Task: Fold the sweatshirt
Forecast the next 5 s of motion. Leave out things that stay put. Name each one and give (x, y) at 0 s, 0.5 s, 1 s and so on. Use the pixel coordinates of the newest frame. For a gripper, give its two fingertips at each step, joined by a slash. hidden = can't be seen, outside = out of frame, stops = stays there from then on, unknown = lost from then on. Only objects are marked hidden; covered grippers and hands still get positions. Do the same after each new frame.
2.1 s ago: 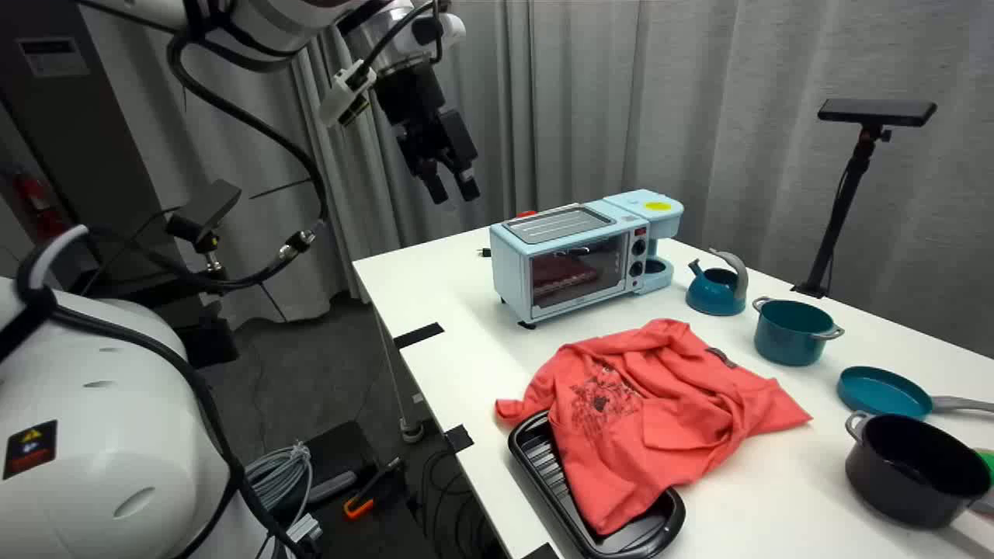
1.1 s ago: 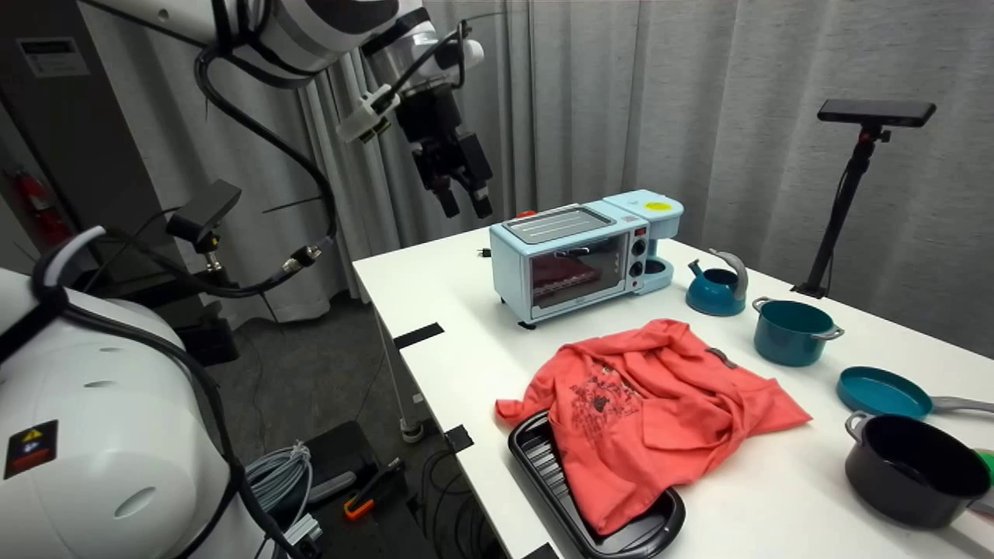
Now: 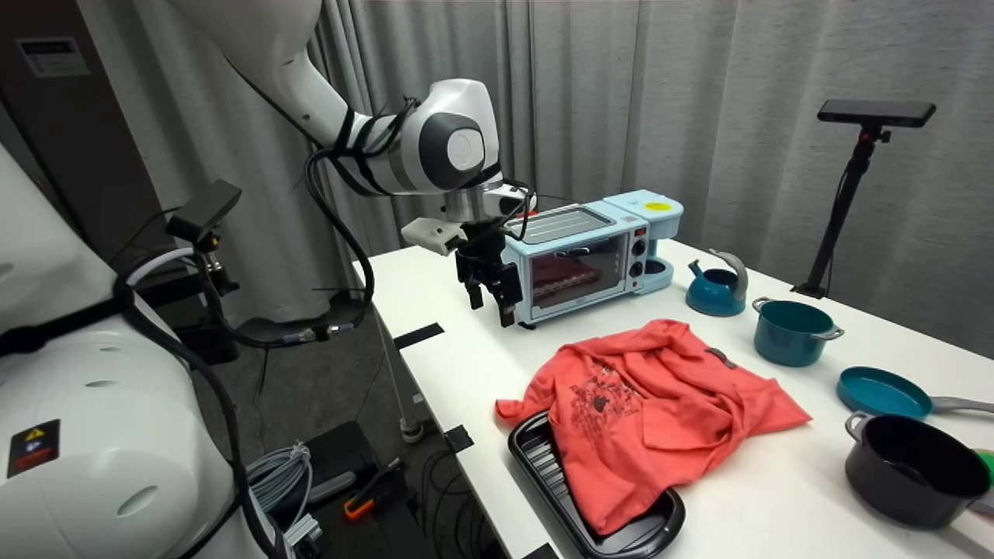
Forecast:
red sweatshirt: (651, 411) (651, 411) (651, 411) (651, 411) (651, 411) (651, 411) (652, 411) (659, 409) (668, 407) (676, 400) (684, 396)
gripper: (508, 322)/(480, 306) (518, 344)/(490, 329) (512, 383)/(489, 364) (508, 408)/(488, 386) (516, 412)/(499, 395) (517, 414)/(512, 408) (527, 401)/(527, 401) (574, 364)/(574, 364) (626, 325)/(626, 325) (665, 299)/(665, 299) (689, 297)/(688, 286)

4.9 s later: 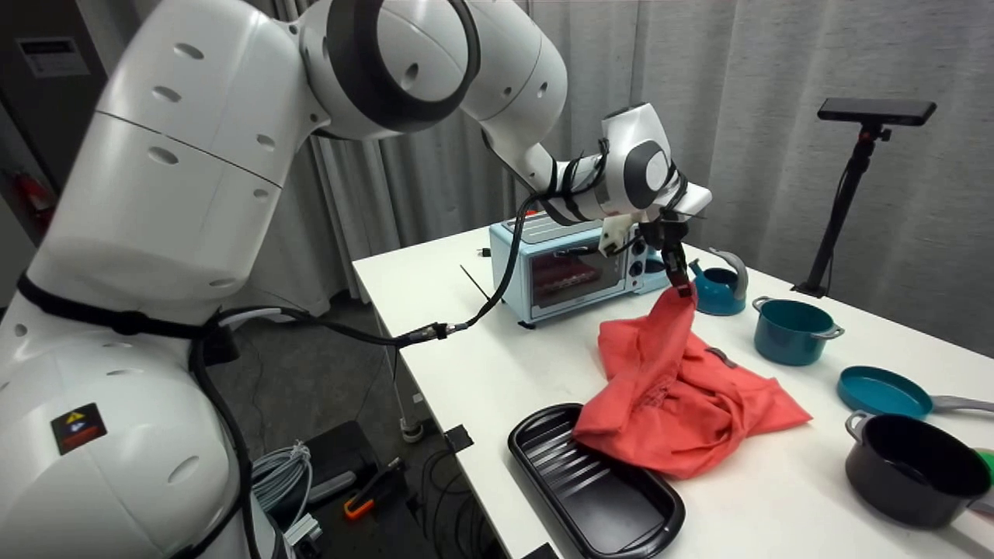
gripper: (687, 295)/(686, 289) (680, 310)/(676, 289) (648, 337)/(633, 316) (626, 382)/(605, 359) (621, 429)/(597, 402) (627, 450)/(604, 419) (622, 443)/(613, 430) (633, 425)/(632, 423) (711, 394)/(709, 392) (749, 367)/(748, 365) (767, 369)/(763, 354)

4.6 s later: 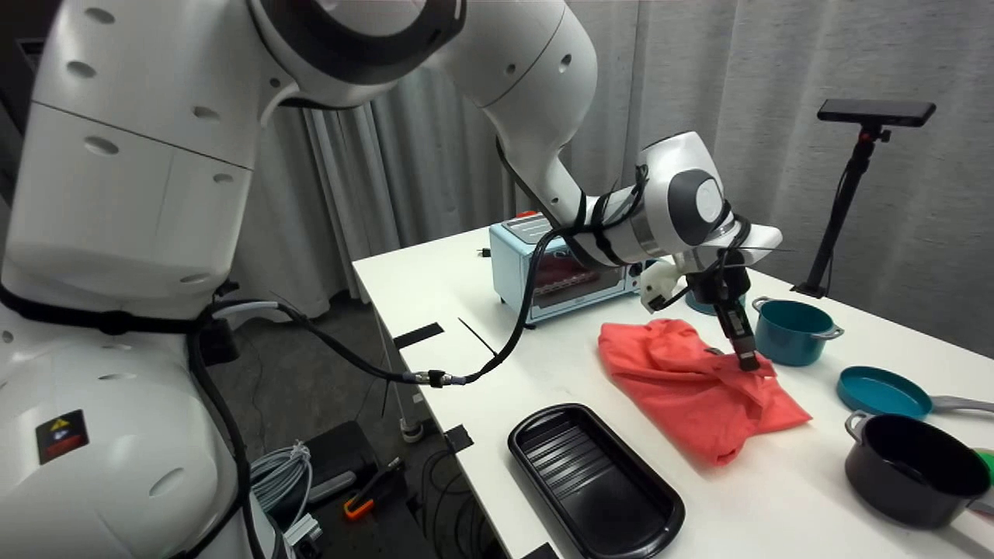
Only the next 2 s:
gripper: (751, 367)/(750, 365) (770, 369)/(767, 350) (791, 350)/(782, 321) (800, 319)/(779, 289) (767, 292)/(740, 260)

